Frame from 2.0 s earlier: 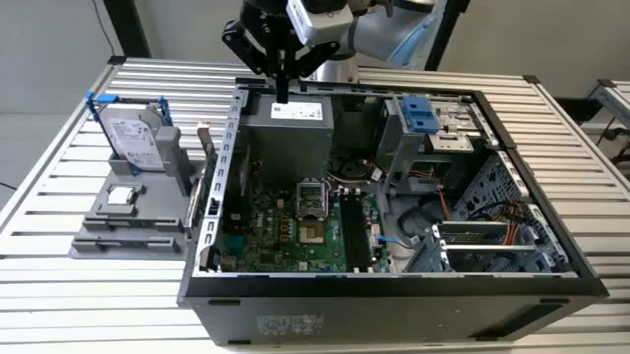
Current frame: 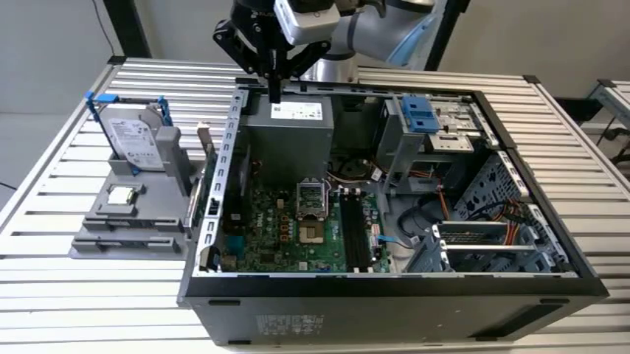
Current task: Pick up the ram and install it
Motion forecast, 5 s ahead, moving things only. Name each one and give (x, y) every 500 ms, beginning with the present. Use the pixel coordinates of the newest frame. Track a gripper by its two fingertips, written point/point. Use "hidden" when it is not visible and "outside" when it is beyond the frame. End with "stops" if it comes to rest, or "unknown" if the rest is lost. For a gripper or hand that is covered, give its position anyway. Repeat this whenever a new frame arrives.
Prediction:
gripper: (273, 98)/(273, 98) (255, 96)/(255, 96) (249, 96)/(249, 96) (243, 95)/(243, 95) (236, 95)/(236, 95) (228, 94)/(228, 94) (219, 93)/(219, 93) (208, 92)/(208, 92) (196, 91)/(196, 91) (185, 91)/(185, 91) (173, 90)/(173, 90)

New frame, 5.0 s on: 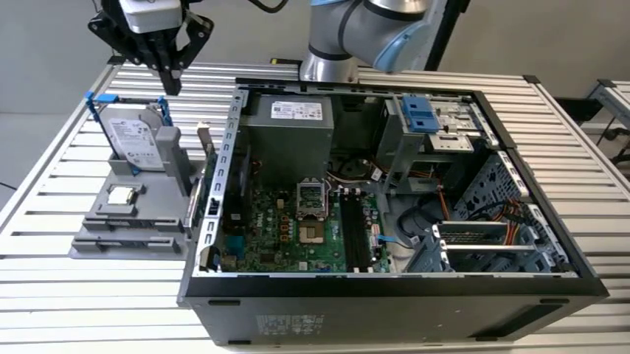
gripper: (173, 90)/(173, 90) (163, 89)/(163, 89) (153, 88)/(153, 88) (142, 86)/(142, 86) (132, 85)/(132, 85) (121, 84)/(121, 84) (114, 82)/(114, 82) (111, 82)/(111, 82) (100, 90)/(100, 90) (91, 102)/(91, 102) (83, 114)/(83, 114)

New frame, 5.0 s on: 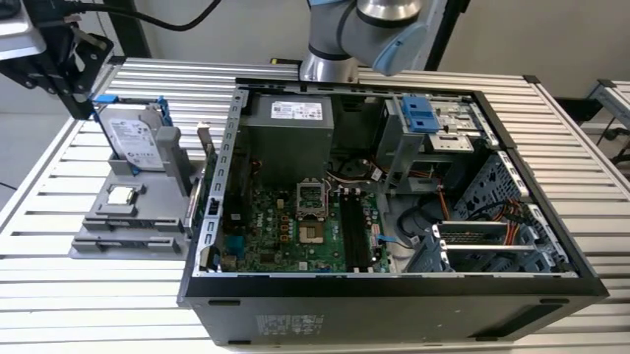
gripper: (83, 114)/(83, 114) (75, 128)/(75, 128) (66, 142)/(66, 142) (63, 146)/(63, 146) (61, 147)/(61, 147) stops

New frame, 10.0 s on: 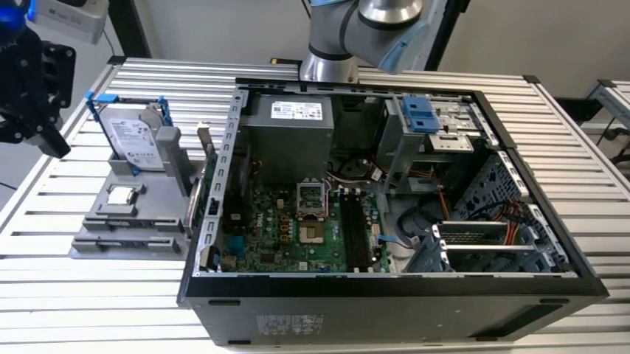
gripper: (57, 151)/(57, 151) (61, 150)/(61, 150) (61, 149)/(61, 149) (61, 148)/(61, 148) (62, 148)/(62, 148) (62, 147)/(62, 147) (62, 146)/(62, 146) (61, 145)/(61, 145) (61, 145)/(61, 145) (61, 145)/(61, 145) (68, 110)/(39, 168)

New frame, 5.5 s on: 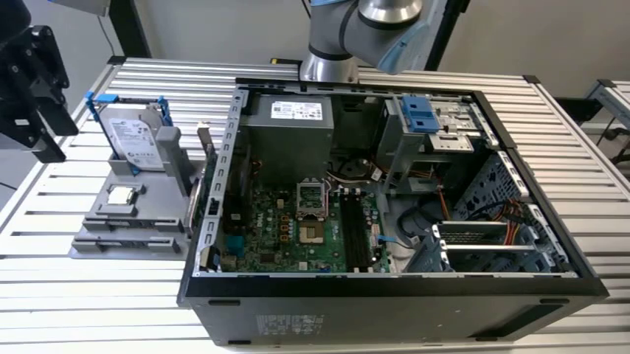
gripper: (68, 109)/(39, 168) (69, 111)/(40, 169) (74, 115)/(42, 173) (76, 119)/(44, 176) (79, 123)/(48, 180) (83, 128)/(53, 185) (85, 131)/(56, 188) (87, 134)/(59, 191) (88, 136)/(59, 193) (93, 142)/(66, 198) (97, 147)/(71, 203)

